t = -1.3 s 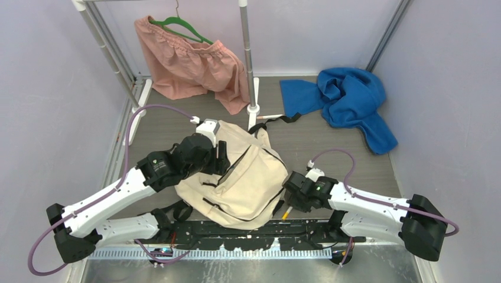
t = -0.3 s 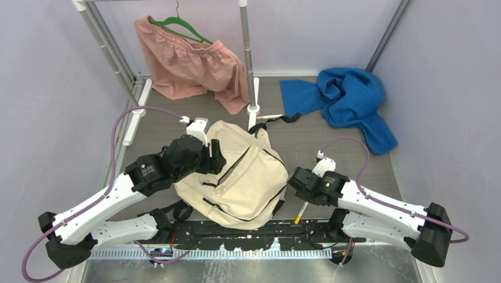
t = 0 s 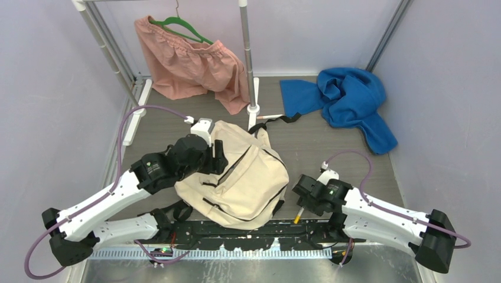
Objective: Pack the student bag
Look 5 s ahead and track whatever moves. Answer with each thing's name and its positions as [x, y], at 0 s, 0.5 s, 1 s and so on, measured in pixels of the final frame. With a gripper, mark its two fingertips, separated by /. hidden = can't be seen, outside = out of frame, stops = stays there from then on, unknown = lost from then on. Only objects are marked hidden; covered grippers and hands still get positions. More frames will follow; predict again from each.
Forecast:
white pen with yellow cap: [302, 210] [300, 209] [298, 207] [296, 205] [295, 202] [295, 184] [269, 178] [242, 173] [226, 165] [224, 171] [224, 174]
robot's left gripper: [212, 158]/[227, 161] [212, 159]/[228, 161] [212, 158]/[228, 161] [212, 159]/[228, 161] [212, 159]/[228, 162] [212, 160]/[228, 162] [207, 156]/[223, 158] [203, 156]/[219, 158] [199, 158]/[215, 159] stops
robot's right gripper: [301, 204]/[310, 209] [295, 209]/[295, 209] [304, 199]/[304, 199] [300, 202]/[308, 206] [294, 199]/[295, 199] [296, 180]/[298, 181] [249, 174]/[251, 174] [235, 172]/[237, 172] [221, 154]/[228, 157] [231, 164]/[238, 165] [269, 129]/[278, 133]

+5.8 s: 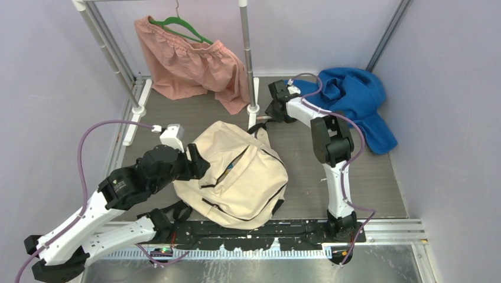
white pen with pink cap: [270, 116] [271, 118] [273, 119] [284, 115] [283, 143] [268, 160] [247, 162] [226, 164] [217, 167] hidden hidden
robot's left gripper: [194, 163]/[209, 163] [192, 164]/[207, 164] [187, 166]/[202, 166] [193, 167]/[208, 169] [201, 168]/[216, 170] [203, 166]/[219, 169] [192, 167]/[207, 168] [193, 168]/[208, 169] [193, 169]/[208, 170] [196, 171]/[212, 171] [198, 181]/[211, 182]
robot's right gripper: [269, 115]/[275, 119] [269, 115]/[278, 120] [275, 114]/[277, 115] [284, 109]/[285, 109] [301, 135]/[303, 136] [250, 166]/[252, 166] [233, 164]/[234, 164] [224, 150]/[226, 151] [211, 152]/[221, 155] [226, 164]/[229, 164] [242, 172]/[249, 171]

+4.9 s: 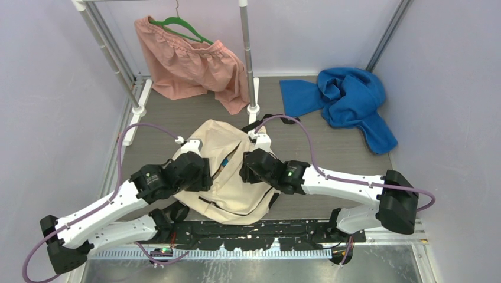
robot's left gripper: [199, 181]/[212, 181] [206, 184]/[206, 184] [200, 181]/[215, 182] [193, 182]/[209, 182] [208, 185]/[210, 186] [219, 179]/[219, 179] [229, 169]/[234, 170] [203, 160]/[214, 160] [201, 180]/[210, 180] stops
robot's right gripper: [240, 172]/[246, 171] [262, 174]/[269, 173] [264, 189]/[269, 188] [262, 190]/[269, 189] [262, 190]/[268, 189] [259, 193]/[264, 192] [251, 201]/[258, 198] [238, 173]/[249, 168] [224, 175]/[232, 172] [217, 174]/[224, 171] [214, 169]/[221, 167]

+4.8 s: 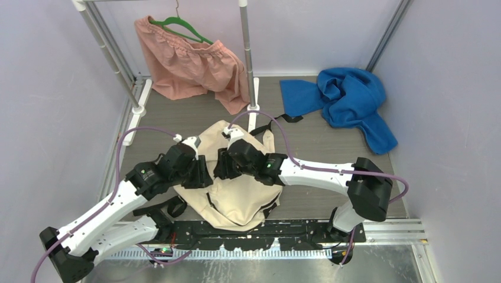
robot's left gripper: [204, 181]/[212, 181] [208, 182]/[217, 182] [213, 169]/[219, 170] [210, 167]/[223, 170] [214, 168]/[224, 171] [213, 162]/[214, 163] [215, 164]/[216, 164] [214, 162]/[214, 162] [213, 163]/[216, 162] [207, 165]/[215, 164] [201, 172]/[211, 172]
robot's right gripper: [214, 171]/[221, 169] [214, 165]/[223, 162] [241, 170]/[250, 168] [239, 174]/[247, 172] [237, 172]/[244, 170] [229, 169]/[236, 168] [218, 167]/[224, 166] [212, 171]/[218, 170] [213, 171]/[213, 171] [216, 165]/[216, 165] [223, 167]/[224, 167]

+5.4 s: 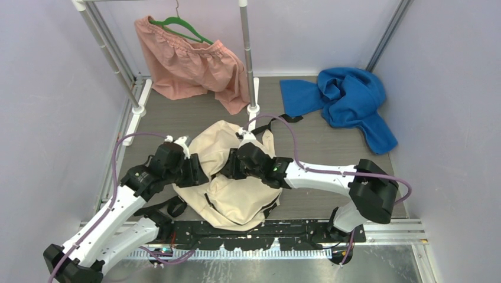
robot's left gripper: [199, 180]/[208, 179] [196, 179]/[204, 178] [196, 180]/[204, 179] [201, 179]/[209, 178] [208, 183]/[215, 182] [215, 187]/[221, 185] [219, 185]/[223, 184] [221, 184]/[225, 182] [220, 183]/[224, 182] [216, 185]/[221, 183] [216, 184]/[221, 183]
robot's right gripper: [221, 171]/[225, 171] [204, 171]/[208, 170] [217, 180]/[222, 178] [230, 182]/[234, 180] [240, 164]/[243, 163] [236, 167]/[238, 167] [235, 173]/[237, 172] [235, 178]/[238, 177] [234, 175]/[237, 174] [219, 176]/[222, 174] [215, 176]/[219, 174]

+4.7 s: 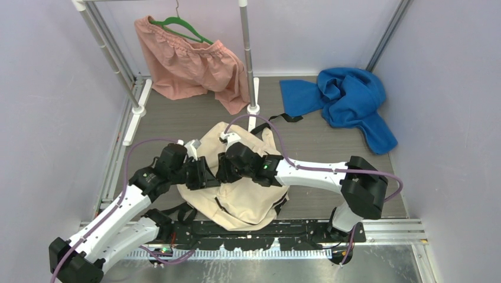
robot's right gripper: [217, 176]/[220, 175] [215, 174]/[218, 172] [219, 179]/[222, 177] [227, 175]/[235, 172] [222, 174]/[230, 172] [222, 174]/[226, 173] [224, 172]/[224, 172] [229, 168]/[229, 168] [222, 174]/[228, 172] [220, 174]/[226, 173] [223, 172]/[223, 172]

